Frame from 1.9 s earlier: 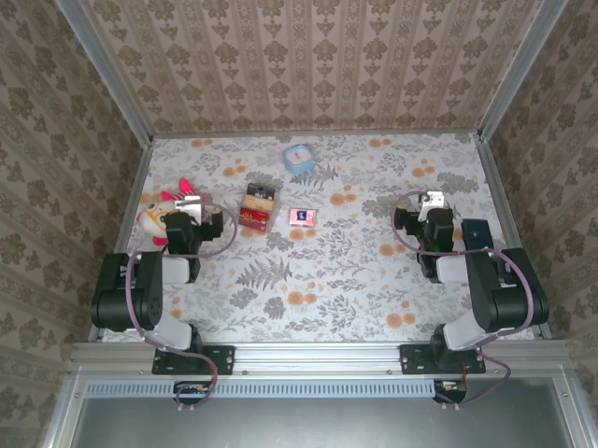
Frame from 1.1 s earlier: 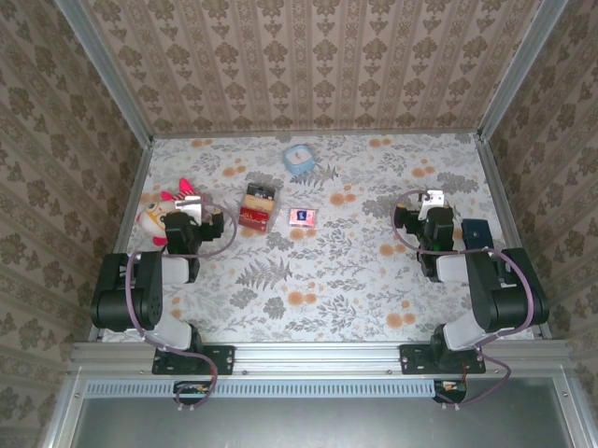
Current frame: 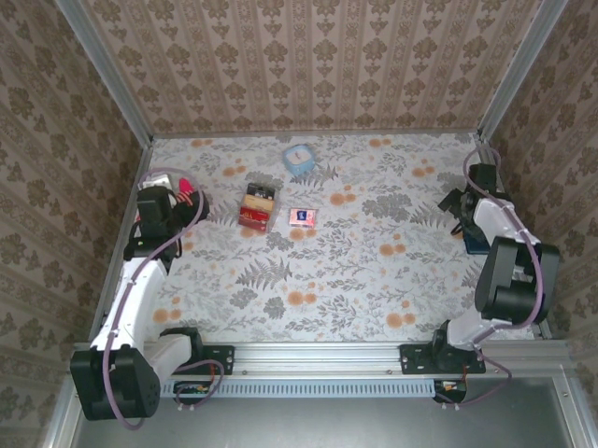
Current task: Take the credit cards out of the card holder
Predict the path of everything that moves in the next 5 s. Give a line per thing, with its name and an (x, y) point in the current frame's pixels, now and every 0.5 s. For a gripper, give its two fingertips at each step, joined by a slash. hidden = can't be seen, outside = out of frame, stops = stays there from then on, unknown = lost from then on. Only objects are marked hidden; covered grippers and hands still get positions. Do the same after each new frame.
dark blue card holder: (477, 236) (476, 237) (457, 238) (439, 240) (401, 246) (358, 254) (338, 256) (338, 256) (350, 273) (342, 272) (333, 269)
robot's left gripper: (163, 208)/(196, 197) (169, 209)/(201, 198) (179, 213)/(210, 203) (183, 214)/(215, 204) (200, 215)/(231, 207) (232, 210)/(263, 206) (266, 230)/(296, 227) (276, 242)/(305, 237) (282, 253)/(310, 245) (301, 277)/(323, 270) (311, 279)/(322, 272)
robot's right gripper: (451, 208)/(477, 230) (456, 215)/(480, 237) (430, 219)/(456, 239) (430, 223)/(455, 241) (417, 227)/(436, 239) (351, 246)/(372, 251) (341, 237)/(362, 244) (330, 236)/(352, 236) (359, 257)/(381, 258) (344, 279)/(359, 284) (340, 267)/(356, 274)

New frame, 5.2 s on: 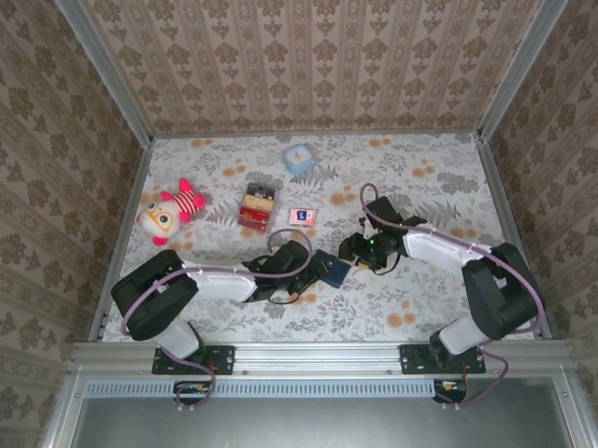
dark blue card holder: (330, 268) (330, 266) (328, 263) (325, 259) (320, 259) (320, 260) (317, 259) (315, 258) (315, 258) (319, 259) (308, 256)
robot's left gripper: (313, 279)/(322, 271) (315, 275)/(322, 267) (314, 266)/(321, 260) (313, 260)/(314, 259) (310, 258)/(311, 258) (309, 259)/(310, 259) (307, 257)/(308, 257) (305, 256)/(306, 256) (304, 256)/(305, 256) (287, 257)/(305, 251) (268, 243)/(294, 231)
robot's right gripper: (341, 258)/(356, 264) (339, 261)/(348, 263) (334, 262)/(342, 266) (336, 256)/(350, 260) (323, 260)/(337, 262) (320, 258)/(334, 261) (325, 257)/(337, 259) (332, 256)/(343, 258) (329, 257)/(336, 259) (337, 256)/(338, 256) (322, 245)/(323, 245)

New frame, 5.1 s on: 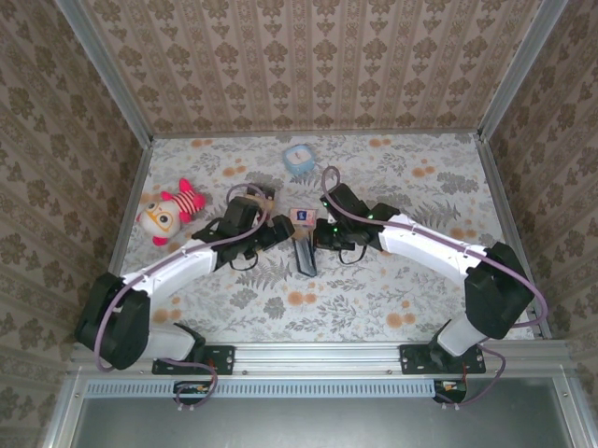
dark blue card holder: (306, 255) (311, 255) (316, 256) (320, 257) stops
robot's left gripper: (264, 244)/(289, 230) (259, 240)/(284, 226) (279, 244)/(298, 235) (296, 253)/(312, 246) (301, 256)/(314, 251) (304, 253)/(315, 248) (303, 256)/(315, 251) (309, 257)/(320, 252) (318, 256)/(328, 251) (331, 253)/(340, 248) (331, 258)/(339, 254)
robot's right gripper: (317, 241)/(317, 241) (321, 242)/(321, 242) (348, 243)/(349, 243) (356, 249)/(357, 249) (361, 256)/(361, 256) (359, 255)/(360, 255) (358, 256)/(359, 256) (355, 257)/(356, 257) (353, 259)/(356, 259) (357, 248)/(367, 252) (352, 249)/(357, 251)

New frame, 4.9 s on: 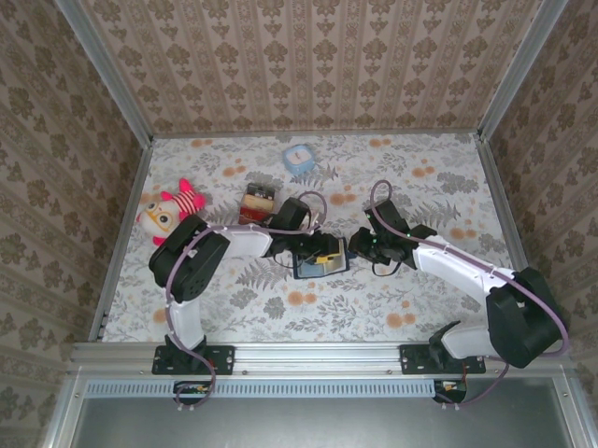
robot's left gripper: (332, 257)/(340, 253) (331, 259)/(335, 257) (328, 258)/(331, 257) (297, 253)/(308, 249) (298, 257)/(307, 253) (297, 262)/(308, 257) (301, 260)/(310, 257) (308, 255)/(315, 252) (317, 250)/(323, 247) (324, 254)/(329, 251) (315, 255)/(320, 253)
robot's right gripper: (352, 247)/(359, 250) (345, 252)/(347, 253) (340, 255)/(341, 256) (341, 257)/(342, 258) (341, 257)/(342, 258) (340, 257)/(341, 257) (339, 256)/(340, 257) (339, 256)/(340, 257) (338, 255)/(340, 256) (345, 245)/(349, 246) (333, 250)/(336, 251)

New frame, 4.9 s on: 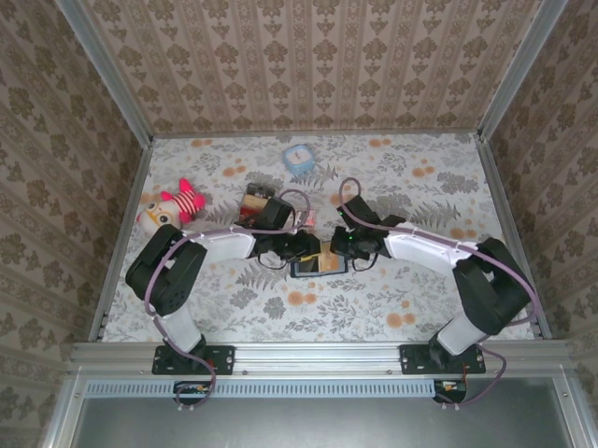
gold credit card: (329, 257) (329, 258) (329, 258) (327, 257) (326, 256) (313, 253) (302, 233) (300, 203) (295, 191) (289, 191) (278, 190)
robot's left gripper: (315, 255)/(321, 252) (316, 260)/(321, 258) (314, 262)/(320, 260) (316, 262)/(322, 259) (317, 259)/(318, 258) (306, 254)/(306, 253) (294, 234)/(295, 234) (296, 201)/(296, 201) (293, 192)/(293, 192) (274, 201)/(284, 192) (209, 222)/(235, 205)
robot's right gripper: (335, 248)/(338, 249) (339, 257)/(342, 258) (338, 257)/(342, 258) (336, 256)/(340, 257) (336, 256)/(340, 257) (336, 255)/(340, 256) (325, 233)/(337, 239) (310, 201)/(317, 213) (305, 186)/(307, 192) (302, 193)/(302, 193) (283, 194)/(283, 194)

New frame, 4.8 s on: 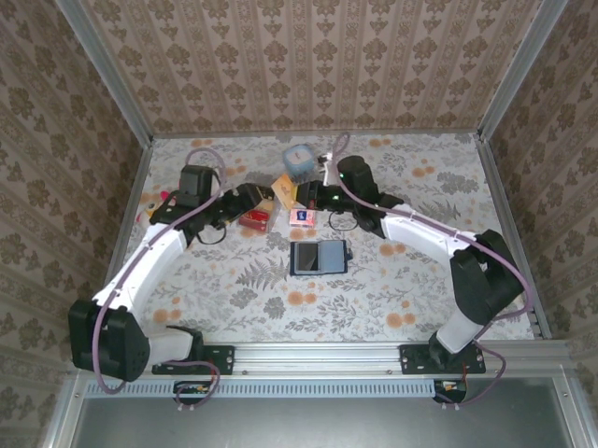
gold credit card: (285, 190) (266, 190) (258, 194) (258, 200) (258, 204) (258, 204) (258, 204) hidden (258, 204) stops
robot's left gripper: (236, 212)/(258, 198) (197, 232)/(224, 215) (198, 233)/(226, 217) (200, 233)/(227, 218) (202, 234)/(229, 219) (224, 240)/(250, 227) (257, 250)/(281, 240) (286, 251)/(297, 248) (296, 257)/(300, 256) (294, 263)/(298, 261) (294, 263)/(298, 262)
robot's right gripper: (294, 194)/(294, 194) (272, 192)/(272, 192) (264, 194)/(265, 194) (264, 197)/(265, 195) (262, 198)/(268, 188) (302, 210)/(318, 208) (316, 254)/(328, 258) (317, 258)/(324, 261) (317, 262)/(322, 264) stops

